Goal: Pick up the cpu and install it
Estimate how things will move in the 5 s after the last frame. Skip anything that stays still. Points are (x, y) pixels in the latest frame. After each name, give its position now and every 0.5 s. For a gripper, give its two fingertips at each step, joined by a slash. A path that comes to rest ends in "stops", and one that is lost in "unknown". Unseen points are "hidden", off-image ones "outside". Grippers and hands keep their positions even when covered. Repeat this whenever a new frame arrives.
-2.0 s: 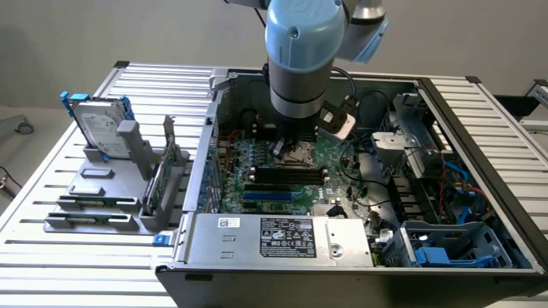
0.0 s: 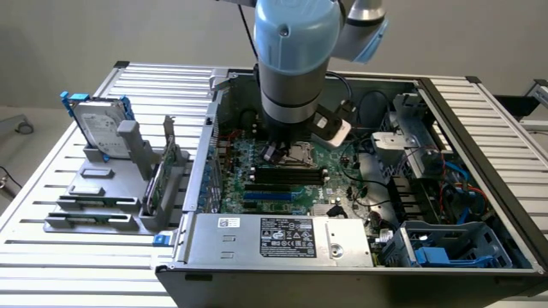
gripper: (287, 152)/(287, 152) (282, 152)/(282, 152) (280, 154)/(280, 153) (278, 156)/(278, 156) stops

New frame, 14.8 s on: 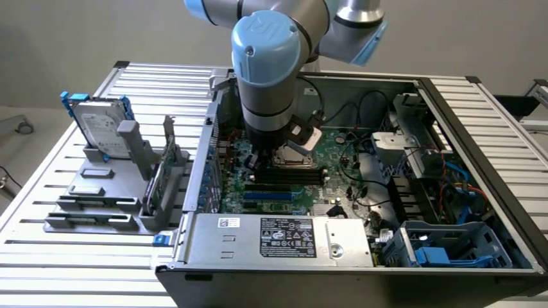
metal CPU socket retention lever: (274, 155) (274, 155) (274, 155) (273, 155) (273, 155) (272, 153) (272, 148) (272, 143) stops
gripper: (271, 162)/(271, 162) (271, 161)/(271, 161) (271, 162)/(271, 162) (270, 163)/(270, 163) (269, 165)/(269, 165) (269, 161)/(269, 160) (269, 154)/(270, 153) (269, 147)/(270, 147) (268, 144)/(269, 143) stops

